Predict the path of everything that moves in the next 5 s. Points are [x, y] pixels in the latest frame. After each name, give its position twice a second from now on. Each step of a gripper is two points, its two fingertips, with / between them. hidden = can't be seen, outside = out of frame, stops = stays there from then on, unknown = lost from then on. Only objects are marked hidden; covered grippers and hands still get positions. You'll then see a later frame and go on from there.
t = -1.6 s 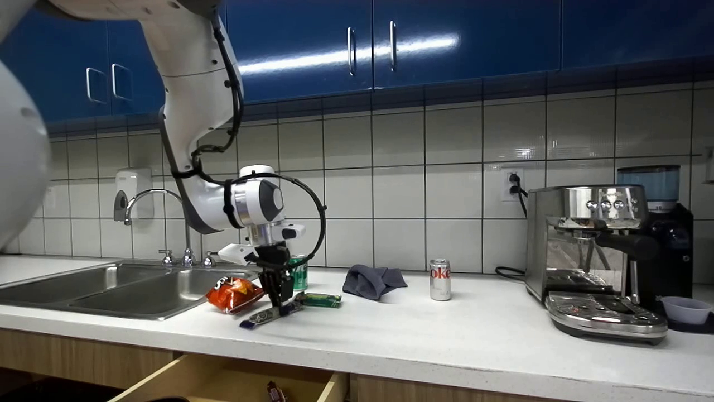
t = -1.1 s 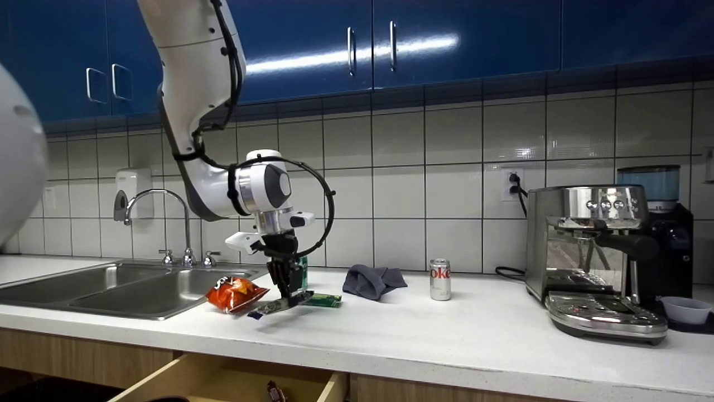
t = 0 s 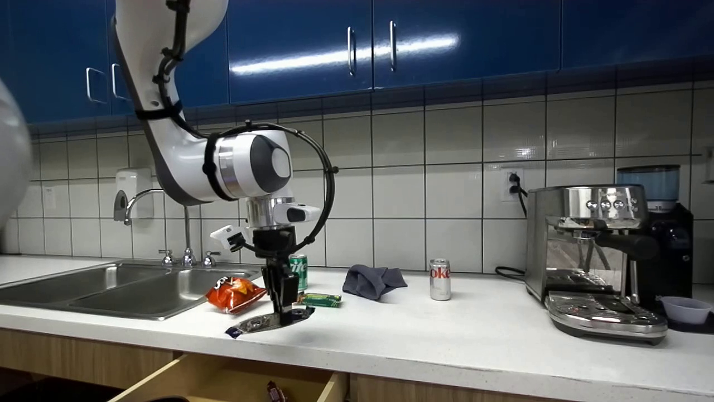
blue and silver snack bar: [270, 322] [256, 343] [243, 364] [238, 384] hidden hidden hidden hidden hidden hidden hidden
gripper: [288, 323]/[281, 319] [265, 354]/[260, 348] [255, 371]/[252, 364] [253, 390]/[252, 381] [253, 396]/[252, 376] [263, 369]/[260, 345] [278, 328]/[271, 311] [292, 303]/[280, 290] [302, 297]/[291, 285] [305, 292]/[295, 282] [303, 288]/[296, 278]

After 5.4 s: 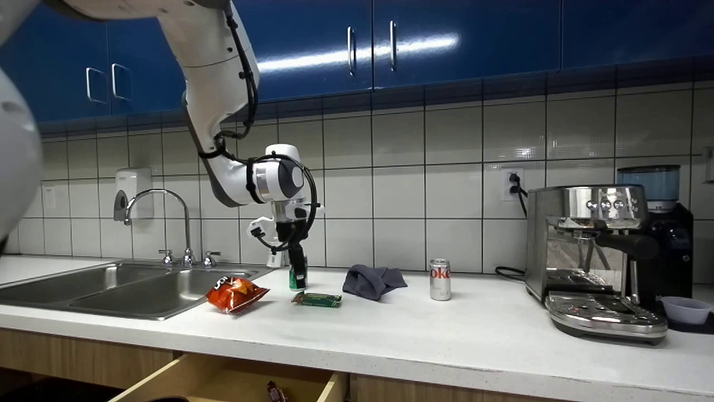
gripper: [302, 288]/[297, 277] [301, 288]/[297, 278] [301, 288]/[297, 278] [305, 289]/[300, 278] [315, 289]/[311, 277] [313, 294]/[311, 281] [314, 299]/[312, 285] [315, 302]/[315, 288] [317, 305]/[316, 292] stops

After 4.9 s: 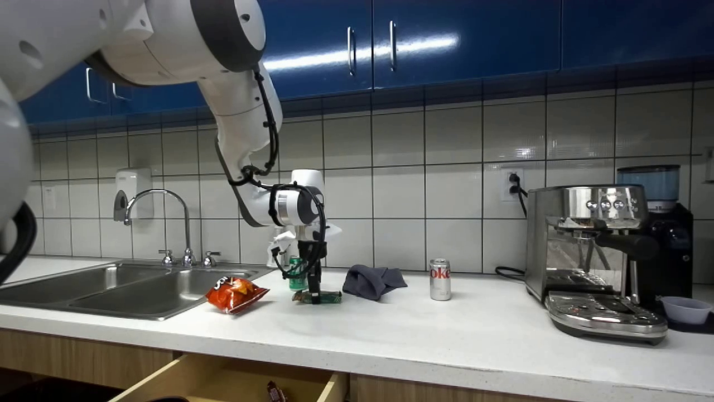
green snack bar: [318, 297] [313, 293] [308, 289] [295, 293] [288, 302] [281, 314] [275, 326] [269, 338] [261, 351] [263, 364] [266, 375]
gripper: [317, 303]/[317, 297] [315, 296]/[315, 290] [308, 294]/[308, 288] [294, 300]/[295, 294] [284, 309]/[286, 303] [277, 320]/[281, 313] [272, 333]/[279, 325] [265, 346]/[274, 337] [256, 358]/[267, 349] [259, 371]/[271, 360] [260, 387]/[271, 374]

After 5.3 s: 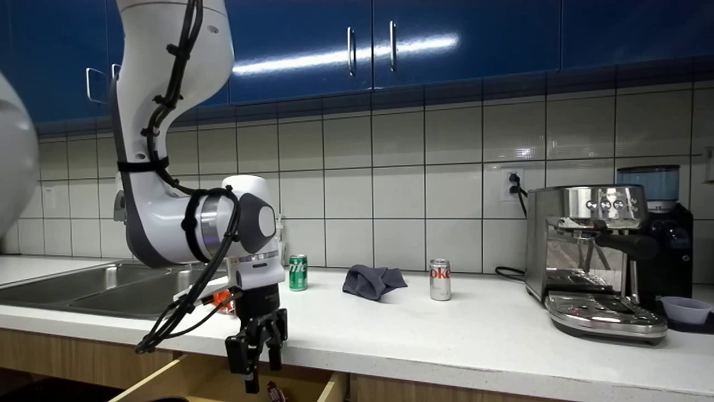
gripper: [255, 391]/[274, 370] [249, 376]/[265, 350] [266, 361]/[264, 339] [278, 353]/[262, 337] [283, 347]/[263, 333] [283, 347]/[261, 333] [267, 350]/[239, 337] [240, 370]/[209, 356] [217, 396]/[183, 380] outside/[167, 398] outside

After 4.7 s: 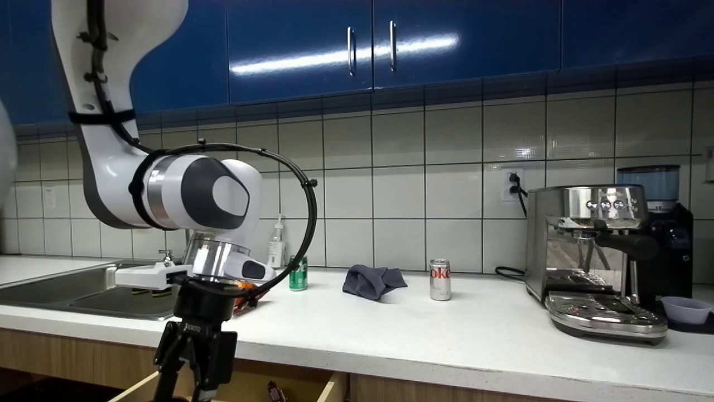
gripper: outside outside outside outside outside outside outside outside outside/[184, 394] outside outside

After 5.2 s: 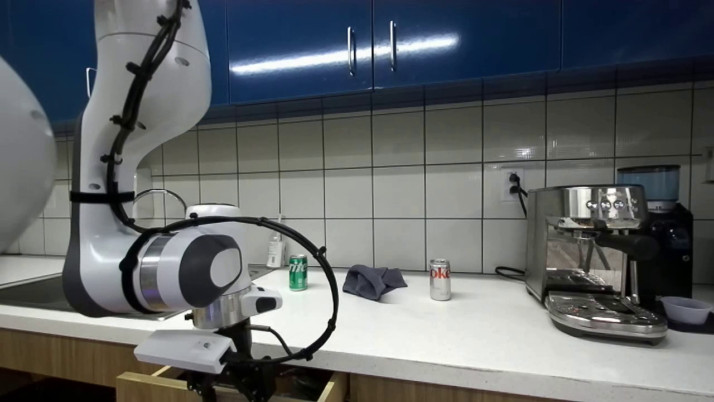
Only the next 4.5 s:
wooden drawer: [235, 382] [240, 382] [250, 381] [258, 381] stops
gripper: outside outside outside/[234, 397] [274, 399]/[243, 387] [272, 398]/[241, 387] [252, 389]/[219, 375] [251, 366]/[215, 353] [269, 334]/[231, 324] [268, 311]/[231, 302] [268, 311]/[230, 302]

